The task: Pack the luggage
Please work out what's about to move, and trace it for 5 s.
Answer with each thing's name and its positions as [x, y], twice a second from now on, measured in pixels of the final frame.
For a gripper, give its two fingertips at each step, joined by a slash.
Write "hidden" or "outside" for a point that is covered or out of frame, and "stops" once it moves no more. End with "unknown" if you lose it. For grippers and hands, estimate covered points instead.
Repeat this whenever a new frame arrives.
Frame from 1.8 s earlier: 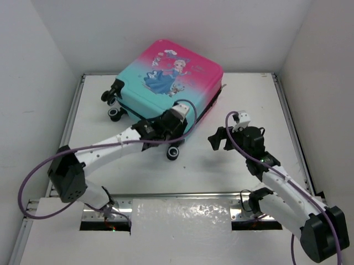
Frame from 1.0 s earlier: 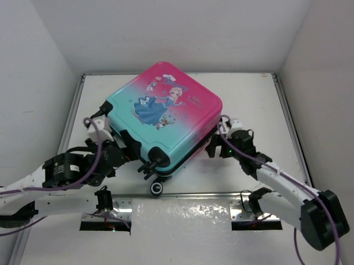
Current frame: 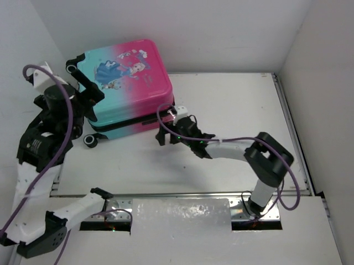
pink and teal suitcase: [125, 88] [125, 88] [125, 88] [125, 87] [125, 84] [125, 82] [125, 81] [125, 81] [125, 81] [127, 80] [131, 79]
robot's left gripper: [76, 98]/[100, 83] [77, 123]/[85, 103] [85, 120]/[85, 100] [80, 103]/[80, 95] [80, 94]/[81, 86] [80, 94]/[81, 86] [80, 94]/[81, 86] [80, 94]/[81, 86] [81, 94]/[81, 86] [83, 94]/[84, 87] [87, 95]/[88, 87]
robot's right gripper: [155, 136]/[171, 131] [172, 131]/[188, 123] [187, 113]/[202, 111] [169, 123]/[181, 118] [148, 115]/[159, 110] [150, 114]/[158, 111] [153, 113]/[158, 112] [152, 125]/[156, 123] [156, 118]/[158, 118] [168, 114]/[169, 114] [179, 104]/[179, 104]

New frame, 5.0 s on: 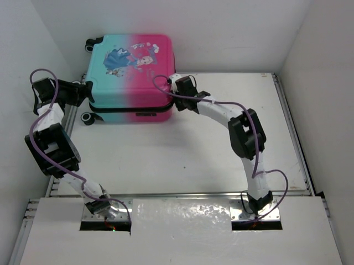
pink and teal suitcase: [131, 79] [131, 79] [131, 79] [131, 80] [156, 92] [157, 94] [154, 93] [154, 93] [155, 92] [157, 92] [158, 91]
robot's left gripper: [87, 95]/[88, 87] [87, 95]/[88, 87] [87, 95]/[88, 87] [79, 86]/[92, 71] [91, 118]/[105, 104] [93, 124]/[108, 111] [94, 138]/[109, 125] [80, 138]/[97, 123] [86, 137]/[103, 123] [124, 155]/[133, 142] [143, 145]/[151, 133]
robot's right gripper: [179, 104]/[179, 104] [177, 83]/[178, 83] [177, 81]/[181, 81] [176, 88]/[176, 88] [194, 126]/[194, 126] [154, 152]/[156, 152] [159, 161]/[168, 156] [134, 134]/[146, 133] [150, 131]/[150, 131] [173, 133]/[174, 133] [187, 133]/[187, 133]

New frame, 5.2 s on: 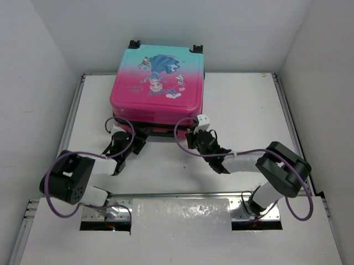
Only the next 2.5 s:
robot's left gripper: [145, 141]/[152, 129] [153, 133]/[154, 131] [156, 132]/[157, 130] [153, 139]/[160, 125] [129, 133]/[144, 123] [72, 130]/[94, 118]
robot's right gripper: [185, 135]/[186, 135] [191, 133]/[192, 133] [207, 116]/[207, 115] [209, 115]/[221, 114] [222, 122]/[242, 121] [254, 142]/[279, 140]

